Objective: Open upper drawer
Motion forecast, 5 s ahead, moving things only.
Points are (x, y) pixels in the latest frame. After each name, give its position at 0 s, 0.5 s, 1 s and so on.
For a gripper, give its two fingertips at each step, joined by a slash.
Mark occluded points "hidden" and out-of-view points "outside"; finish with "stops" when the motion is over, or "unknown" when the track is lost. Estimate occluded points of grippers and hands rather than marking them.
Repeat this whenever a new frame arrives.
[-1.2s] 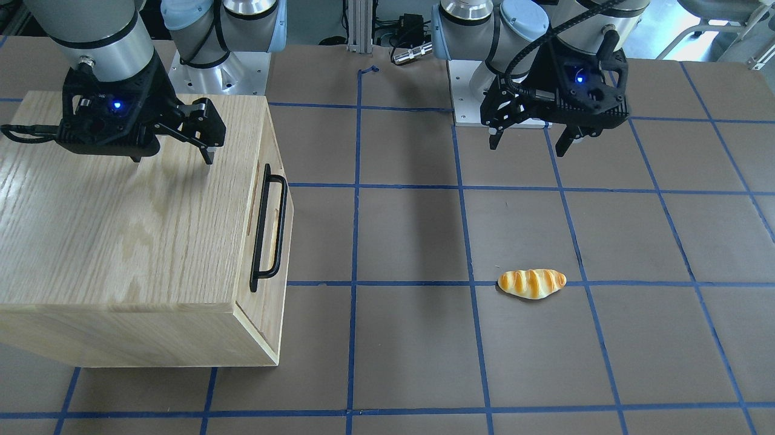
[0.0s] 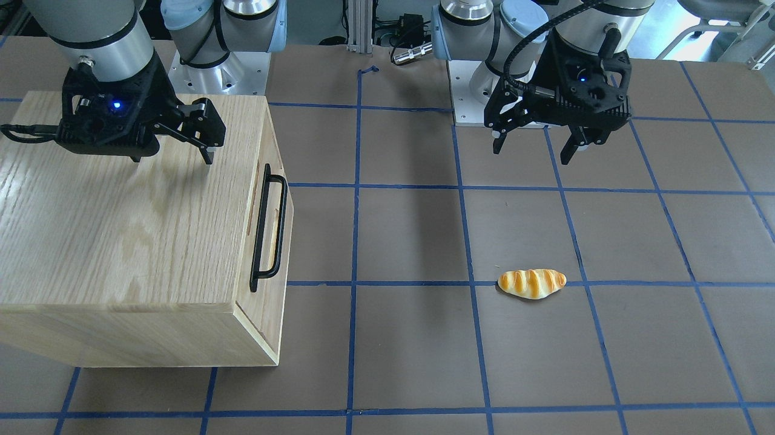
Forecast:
upper wooden drawer with black handle: (150, 224) (150, 224) (150, 224) (150, 224) (150, 224) (150, 224) (151, 224) (153, 224) (156, 224) (164, 224) (184, 225)
robot's left gripper: (558, 161)/(498, 152) (557, 166)/(498, 158) (525, 188)/(470, 186) (425, 232)/(372, 229) (358, 241)/(305, 236) (330, 235)/(277, 228) (327, 237)/(275, 230) (326, 241)/(274, 232) (329, 243)/(277, 232) (343, 247)/(291, 236) (360, 257)/(308, 246)

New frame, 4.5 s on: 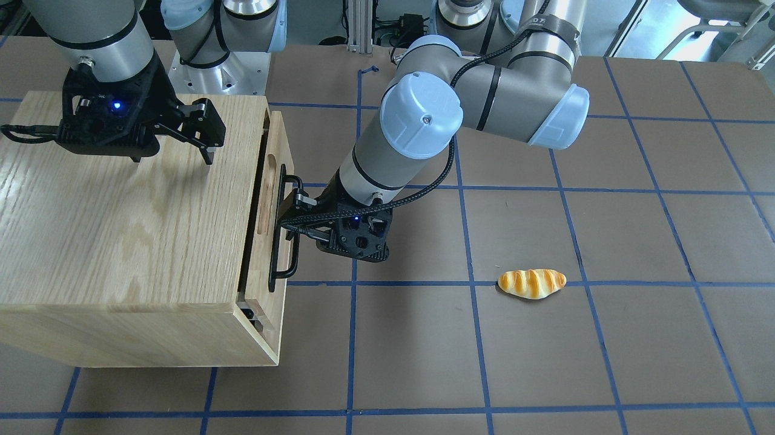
upper wooden drawer with black handle: (165, 224) (185, 225) (211, 225) (238, 226) (263, 226) (278, 226) (285, 226) (293, 226) stops
robot's left gripper: (343, 247)/(291, 236) (361, 257)/(309, 246) (380, 266)/(328, 256) (405, 274)/(354, 268) (435, 274)/(386, 269) (450, 275)/(402, 272) (470, 262)/(423, 261) (514, 218)/(463, 217) (576, 158)/(513, 155) (568, 131)/(504, 126) (564, 129)/(501, 124)

